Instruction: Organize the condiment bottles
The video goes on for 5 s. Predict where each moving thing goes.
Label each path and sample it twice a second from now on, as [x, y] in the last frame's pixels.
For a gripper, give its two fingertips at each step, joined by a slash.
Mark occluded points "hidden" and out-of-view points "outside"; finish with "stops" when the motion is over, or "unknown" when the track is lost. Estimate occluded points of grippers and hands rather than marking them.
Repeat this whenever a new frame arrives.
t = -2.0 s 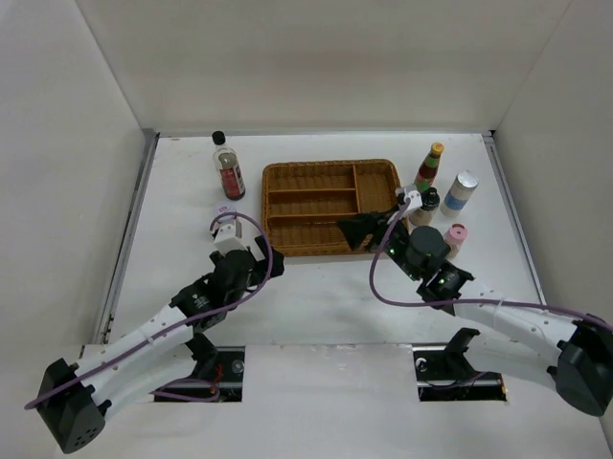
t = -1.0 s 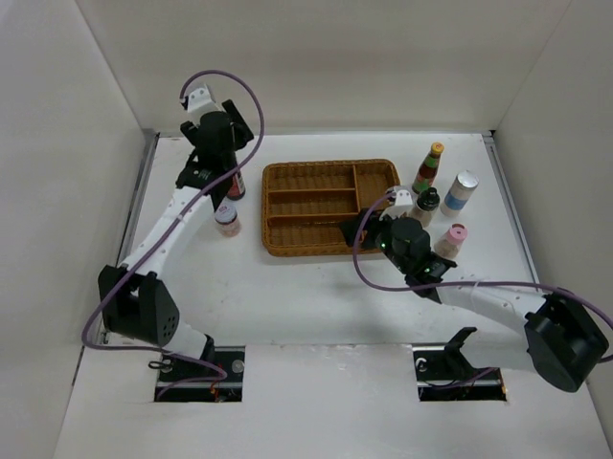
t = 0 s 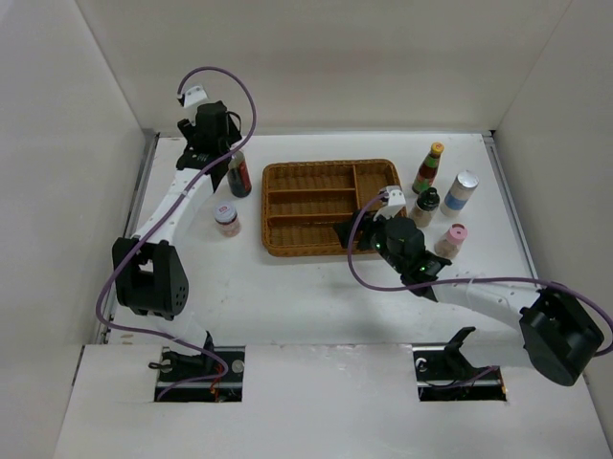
tall clear bottle with black cap: [235, 166] [235, 166] [235, 166] [235, 166] [236, 163] [248, 149] [276, 145] [283, 149] [282, 159] stops
robot's left gripper: [207, 139]/[226, 130] [214, 139]/[237, 129] [224, 146]/[237, 141] [218, 141]/[234, 136] [222, 139]/[232, 136] [232, 112]/[243, 109] [262, 103]/[274, 101] [271, 111]/[282, 110] [273, 129]/[284, 129] [269, 135]/[291, 133] [236, 142]/[274, 134]

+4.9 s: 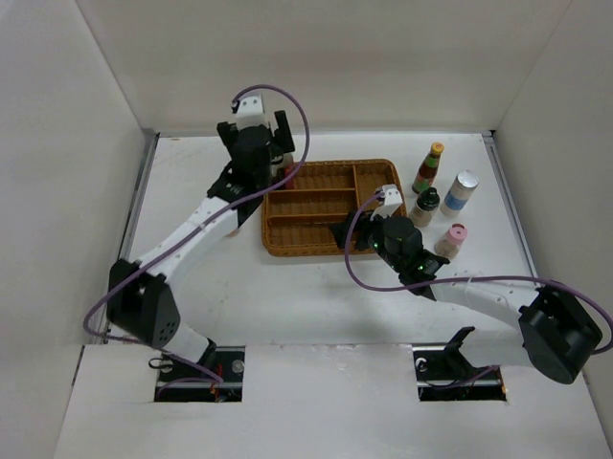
small jar with white lid: [227, 220] hidden hidden hidden [278, 202] hidden hidden [284, 199] stops
robot's left gripper: [244, 134]/[281, 128] [203, 210]/[237, 198] [206, 219]/[236, 208] [216, 216]/[236, 209] [250, 195]/[272, 191] [272, 187]/[293, 185] [272, 195]/[299, 193] [255, 188]/[293, 181] [214, 250]/[245, 235] [218, 251]/[245, 236] [220, 251]/[246, 234]
robot's right gripper: [330, 225]/[354, 220] [331, 225]/[354, 220] [328, 226]/[353, 221] [327, 227]/[352, 222] [328, 226]/[352, 221] [328, 226]/[352, 221] [328, 225]/[353, 220] [340, 221]/[347, 220] [386, 186]/[406, 189] [418, 151]/[447, 161] [423, 148]/[446, 155]

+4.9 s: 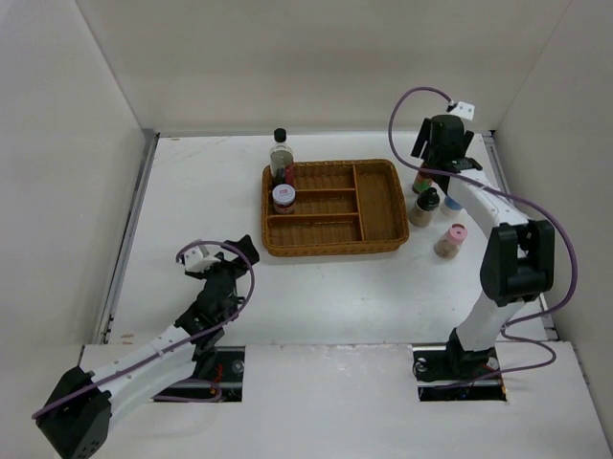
sauce bottle with yellow cap: [428, 169] [429, 168] [410, 151] [350, 167] [290, 202] [281, 219] stops
spice shaker with black cap: [424, 208] [424, 208] [424, 208] [424, 208] [424, 208] [424, 208] [424, 208] hidden [424, 208] [424, 208] [415, 189]
robot's right gripper: [424, 146]/[448, 154] [429, 147]/[441, 150] [424, 130]/[437, 132] [336, 136]/[350, 134] [283, 181]/[295, 176] [271, 201]/[283, 195] [262, 207]/[284, 198] [325, 181]/[355, 177] [422, 191]/[453, 202] [418, 195]/[445, 205] [418, 176]/[439, 183]

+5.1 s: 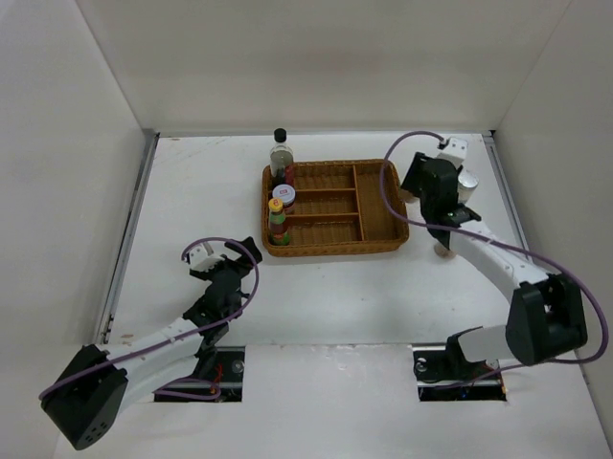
spice shaker with black cap: [413, 186] [324, 211] [303, 226] stops
spice shaker with pink cap: [450, 241] [450, 241] [450, 241] [450, 241] [450, 241] [450, 241] [449, 240] [425, 213] [343, 213] [325, 227] [325, 227]
robot's right gripper: [410, 172]/[431, 178] [311, 200]/[333, 196] [293, 221]/[314, 216] [295, 218]/[321, 213] [428, 182]/[459, 195] [448, 228]/[474, 243] [448, 227]/[469, 240] [438, 207]/[455, 215] [338, 195]/[356, 196] [318, 217]/[335, 216] [315, 218]/[340, 219]

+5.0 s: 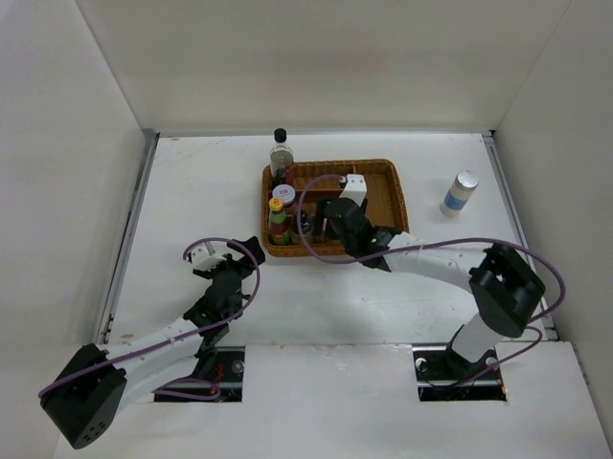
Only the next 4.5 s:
silver-lidded shaker with blue label: [460, 193] hidden [459, 193] [458, 193] [397, 188] [356, 214] [350, 221] stops
robot's left gripper: [229, 253]/[254, 236] [229, 253]/[254, 236] [229, 253]/[254, 237] [229, 254]/[255, 238] [228, 255]/[254, 239] [228, 254]/[253, 238] [227, 254]/[252, 238] [225, 254]/[251, 239] [204, 247]/[233, 228] [202, 251]/[230, 231]
robot's right gripper: [317, 217]/[342, 218] [438, 166]/[467, 184] [457, 168]/[486, 184] [455, 176]/[475, 186] [375, 170]/[398, 173] [339, 204]/[361, 202] [332, 210]/[360, 208] [401, 176]/[431, 190] [438, 202]/[459, 225] [438, 203]/[458, 225]

